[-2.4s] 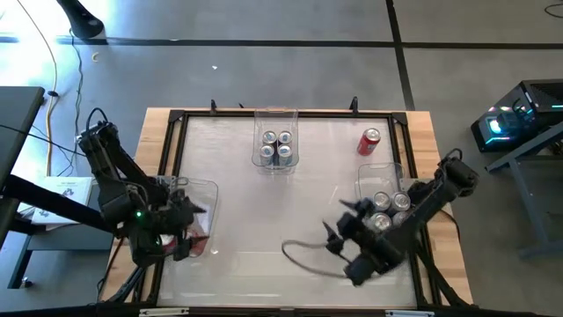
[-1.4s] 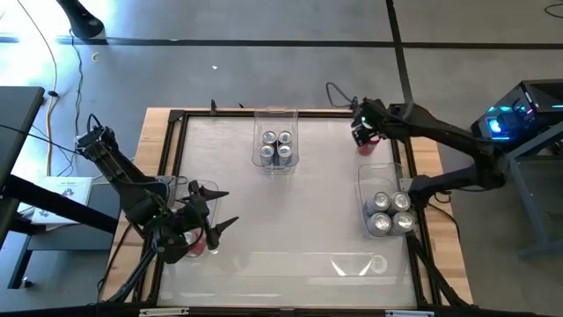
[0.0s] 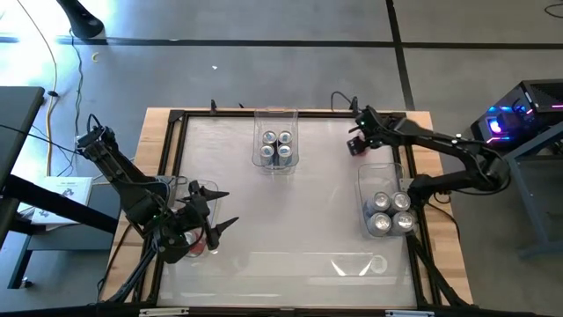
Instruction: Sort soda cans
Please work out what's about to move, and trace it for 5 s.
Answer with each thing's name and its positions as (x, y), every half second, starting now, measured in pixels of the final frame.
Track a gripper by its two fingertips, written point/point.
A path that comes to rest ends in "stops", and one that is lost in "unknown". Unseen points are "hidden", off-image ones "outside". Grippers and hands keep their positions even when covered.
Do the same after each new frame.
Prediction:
red soda can: (364, 145) (324, 174) (268, 227) (259, 232) (255, 235) stops
robot's left gripper: (230, 194)/(239, 217) (230, 194)/(239, 217) (230, 196)/(239, 219) (229, 207)/(236, 231) (227, 217)/(232, 241) (227, 217)/(233, 241) (227, 219)/(232, 242) (225, 218)/(231, 241) (229, 215)/(235, 238) (252, 217)/(253, 241) (256, 221)/(256, 244)
robot's right gripper: (357, 144)/(370, 138) (323, 175)/(333, 166) (270, 228)/(275, 213) (255, 239)/(257, 222) (255, 242)/(256, 222) (254, 245)/(255, 224) (253, 241)/(253, 219) (268, 225)/(270, 202) (301, 212)/(307, 191) (307, 230)/(316, 210) (309, 239)/(317, 218)

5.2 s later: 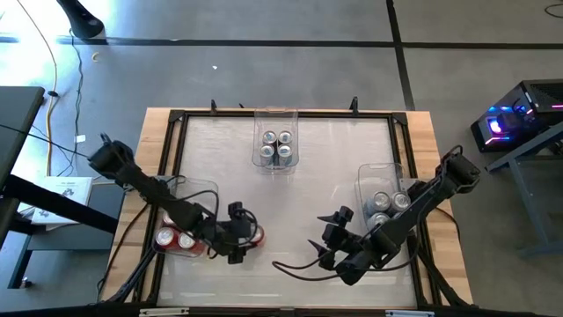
red soda can: (254, 237) (258, 235) (247, 224) (221, 215) (207, 217) (196, 218) stops
robot's left gripper: (257, 222)/(257, 244) (262, 229)/(263, 247) (257, 210)/(260, 231) (212, 197)/(219, 215) (195, 196)/(205, 211) (193, 204)/(203, 219) (191, 206)/(201, 221) stops

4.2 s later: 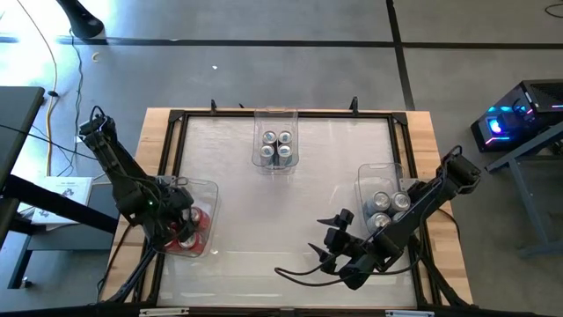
robot's left gripper: (191, 207)/(199, 223) (190, 208)/(199, 223) (188, 208)/(197, 225) (194, 213)/(200, 232) (187, 204)/(194, 224) (195, 228)/(195, 253) (172, 244)/(171, 265) (177, 242)/(176, 262) (178, 248)/(178, 265) (182, 252)/(182, 257) (195, 248)/(195, 248)
robot's right gripper: (309, 243)/(317, 222) (309, 243)/(317, 221) (309, 243)/(317, 221) (309, 243)/(317, 221) (309, 243)/(317, 221) (307, 239)/(316, 218) (304, 232)/(312, 211) stops

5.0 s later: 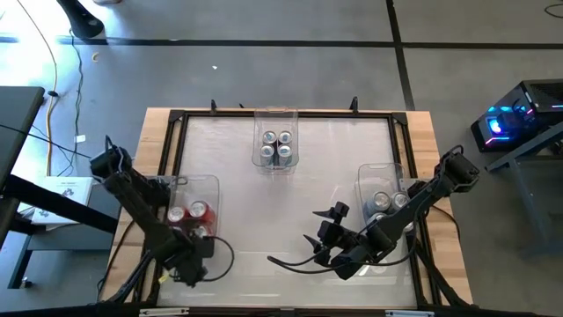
red soda can: (202, 213) (219, 191) (235, 170) (238, 154) stops
clear bin with red cans: (193, 213) (209, 191) (226, 170) (230, 155) stops
clear bin with slim blue-silver cans: (275, 142) (275, 142) (275, 142) (275, 142) (275, 142) (276, 143) (279, 146) (281, 149) (279, 153) stops
robot's left gripper: (195, 248)/(195, 248) (218, 222)/(218, 222) (234, 200)/(234, 200) (239, 181)/(239, 183) (237, 173)/(236, 183) (233, 175)/(235, 186) (222, 186)/(225, 196) (210, 195)/(213, 206) (203, 198)/(207, 208) (194, 201)/(200, 210) (191, 185)/(196, 189)
robot's right gripper: (304, 234)/(313, 213) (305, 236)/(313, 215) (304, 240)/(309, 218) (281, 218)/(283, 196) (272, 196)/(275, 177) (274, 174)/(277, 162) (276, 173)/(277, 168) (278, 187)/(278, 187) (281, 190)/(281, 189) (282, 190)/(281, 180) (286, 190)/(285, 178)

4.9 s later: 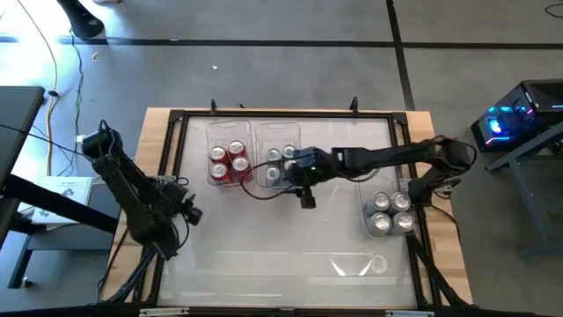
robot's left gripper: (186, 189)/(193, 193) (192, 172)/(193, 172) (200, 143)/(200, 143) (205, 132)/(205, 132) (213, 129)/(213, 129) (205, 119)/(205, 119) (221, 139)/(221, 139) (232, 161)/(232, 161) (234, 170)/(234, 170) stops
robot's right gripper: (284, 192)/(283, 181) (297, 184)/(297, 171) (299, 182)/(298, 168) (303, 181)/(303, 168) (314, 155)/(319, 147) (322, 181)/(324, 171) (342, 191)/(344, 183) (366, 176)/(370, 161) (369, 230)/(371, 215) (389, 262)/(392, 246) (390, 243)/(391, 233)

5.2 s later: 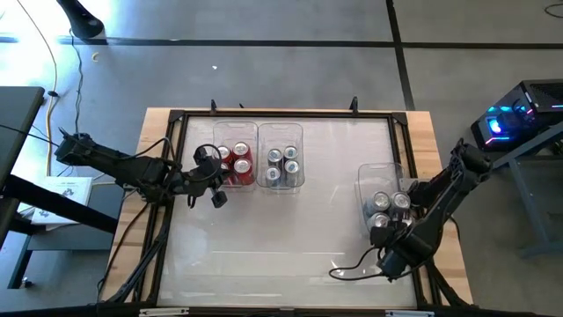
clear bin with wide silver cans: (384, 201) (384, 201) (376, 191) (352, 170) (331, 150) (325, 150) (325, 152) stops
robot's left gripper: (234, 172)/(234, 172) (235, 173)/(235, 173) (237, 177)/(237, 177) (237, 177)/(237, 177) (237, 177)/(237, 177) (237, 177)/(237, 177) (237, 178)/(237, 178) (237, 178)/(237, 178) (224, 175)/(224, 175) stops
robot's right gripper: (391, 240)/(392, 231) (387, 237)/(387, 237) (366, 223)/(366, 223) (348, 203)/(348, 203) (327, 182)/(327, 182) (320, 185)/(320, 185) (319, 185)/(319, 184) (318, 192)/(316, 181) (347, 195)/(348, 183) (345, 191)/(345, 179) (342, 189)/(342, 185)

